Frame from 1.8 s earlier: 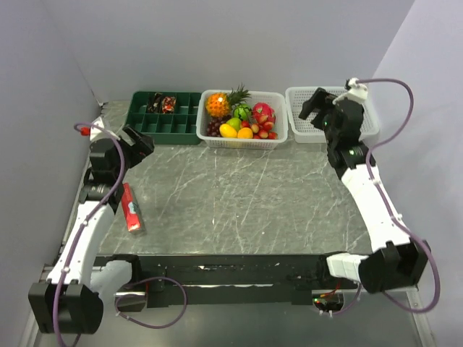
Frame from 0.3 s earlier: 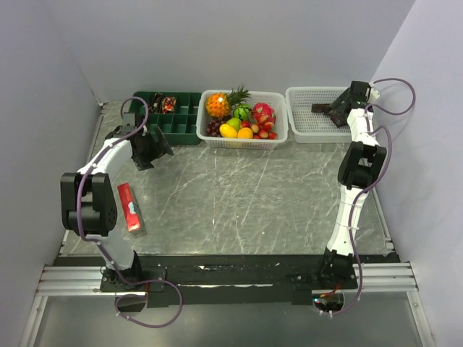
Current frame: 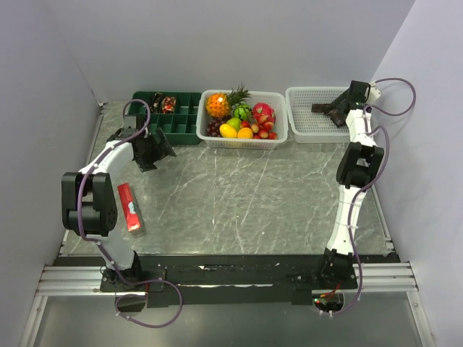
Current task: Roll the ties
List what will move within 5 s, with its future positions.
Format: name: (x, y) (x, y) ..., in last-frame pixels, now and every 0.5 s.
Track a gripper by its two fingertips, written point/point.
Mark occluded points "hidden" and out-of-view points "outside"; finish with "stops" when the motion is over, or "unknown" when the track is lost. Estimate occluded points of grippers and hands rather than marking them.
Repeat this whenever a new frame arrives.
dark brown patterned tie: (332, 113) (332, 113) (330, 111) (329, 84) (288, 119) (253, 176) (251, 213) (254, 213) (257, 215) stops
robot's left gripper: (157, 168)/(175, 156) (163, 165)/(181, 154) (163, 166)/(181, 155) (159, 165)/(177, 154) (150, 167)/(169, 157) (154, 175)/(172, 166) (192, 211)/(210, 207) (195, 237)/(215, 230) (214, 238)/(223, 235) (218, 240)/(218, 240) (217, 235)/(217, 235)
robot's right gripper: (337, 106)/(348, 118) (339, 115)/(342, 120) (337, 115)/(337, 115) (337, 57)/(337, 57) (282, 55)/(282, 55) (265, 169)/(265, 169) (273, 198)/(273, 198) (279, 204)/(279, 204) (280, 205)/(280, 205) (281, 207)/(282, 208) (288, 180)/(309, 183)

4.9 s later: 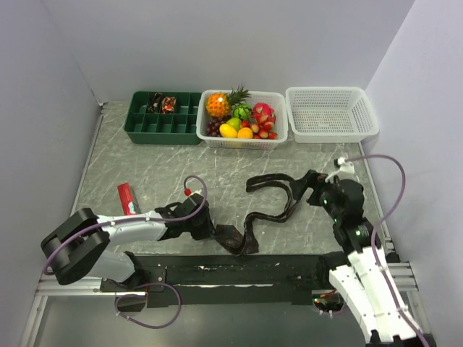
dark brown patterned tie: (259, 213) (260, 213) (260, 213) (260, 212) (253, 202) (257, 199) (268, 208) (267, 212) stops
robot's left gripper: (217, 235)/(217, 235) (218, 234)/(218, 234) (218, 234)/(218, 234) (217, 233)/(217, 233) (208, 231)/(208, 231) (193, 232)/(193, 232) (176, 228)/(176, 228) (161, 224)/(181, 209) (209, 219)/(224, 217) (227, 239)/(227, 239) (215, 241)/(215, 241)
robot's right gripper: (290, 182)/(311, 186) (255, 181)/(276, 176) (244, 190)/(260, 182) (244, 182)/(244, 182) (244, 144)/(244, 144) (316, 162)/(316, 162) (348, 181)/(348, 181) (343, 184)/(343, 184) (334, 173)/(348, 191) (280, 169)/(298, 175) (212, 191)/(224, 189)

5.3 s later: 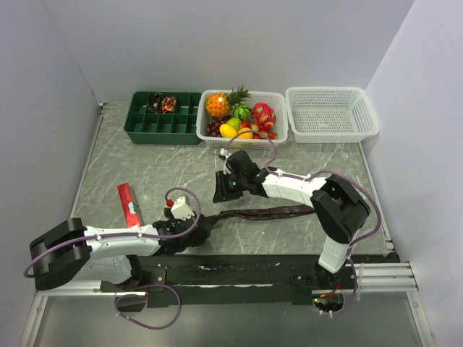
dark brown patterned tie: (263, 214) (260, 217) (260, 222) (257, 224) (252, 220) (254, 205) stops
robot's left gripper: (206, 232)/(206, 232) (198, 231)/(198, 231) (200, 230)/(200, 230) (193, 228)/(193, 228) (181, 227)/(182, 226) (168, 227)/(188, 215) (177, 206)/(198, 196) (178, 194)/(193, 186) (189, 195)/(192, 194) (184, 186)/(184, 186) (170, 209)/(170, 209)
robot's right gripper: (213, 201)/(218, 200) (215, 220)/(218, 219) (217, 231)/(219, 231) (220, 243)/(221, 242) (205, 233)/(205, 233) (222, 204)/(222, 204) (227, 206)/(227, 206) (231, 205)/(231, 205) (236, 206)/(236, 206) stops

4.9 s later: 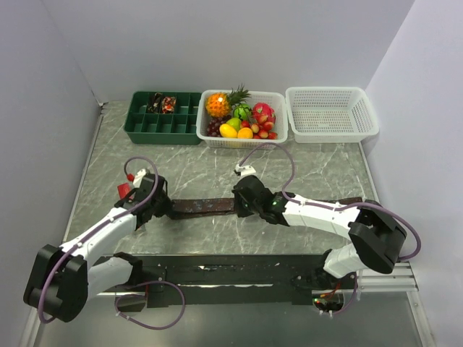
robot's left gripper: (172, 205)/(172, 205) (171, 207)/(171, 207) (159, 214)/(176, 200) (157, 221)/(174, 205) (165, 214)/(174, 203) (168, 211)/(172, 206) (163, 211)/(170, 202) (171, 203)/(172, 202) (173, 200)/(173, 200) (182, 203)/(182, 203) (185, 200)/(185, 200)
robot's right gripper: (235, 207)/(235, 207) (232, 208)/(232, 208) (230, 209)/(231, 209) (214, 207)/(216, 207) (194, 206)/(195, 205) (187, 209)/(188, 209) stops

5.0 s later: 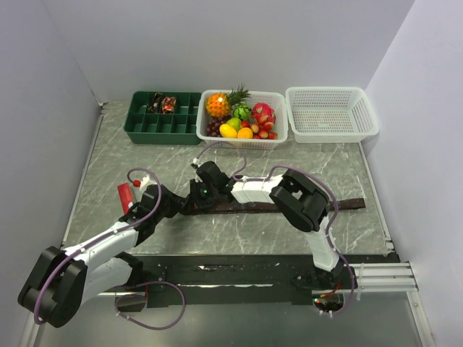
dark brown patterned tie: (265, 206) (270, 206) (274, 206) (278, 205) (277, 205) (278, 205) (276, 205) (267, 205) stops
robot's left gripper: (186, 200)/(186, 200) (192, 198)/(192, 198) (200, 199)/(200, 199) (203, 197)/(203, 197) (208, 199)/(208, 199) (209, 198)/(209, 198) (192, 199)/(202, 190) (164, 208)/(181, 192) (165, 210)/(182, 195) (171, 217)/(186, 203) (178, 212)/(188, 202)
robot's right gripper: (188, 207)/(188, 207) (194, 205)/(195, 205) (210, 203)/(211, 203) (212, 202)/(213, 202) (210, 201)/(211, 201) (211, 200)/(212, 200) (211, 201)/(211, 201) (210, 202)/(211, 202) (210, 203)/(211, 203) (197, 201)/(198, 201) (197, 202)/(198, 202)

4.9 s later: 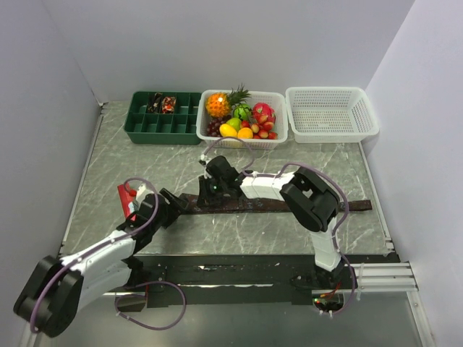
dark brown patterned tie: (265, 205) (269, 203) (269, 203) (269, 203) (269, 203) (272, 203) (275, 203) (280, 203) (283, 202) stops
robot's left gripper: (176, 214)/(187, 203) (181, 207)/(189, 199) (181, 205)/(190, 195) (188, 200)/(188, 199) (185, 202)/(185, 201) (187, 199)/(188, 199) (189, 198)/(190, 198) (201, 200)/(201, 200) (202, 201)/(203, 201) (205, 200)/(206, 200) (205, 203)/(217, 201)
robot's right gripper: (198, 204)/(199, 203) (194, 199)/(195, 199) (194, 198)/(195, 198) (194, 198)/(195, 198) (194, 199)/(195, 199) (202, 197)/(203, 197) (203, 199)/(204, 199) (201, 199)/(202, 199) (204, 198)/(205, 198) (221, 189)/(222, 189) (220, 193)/(221, 193)

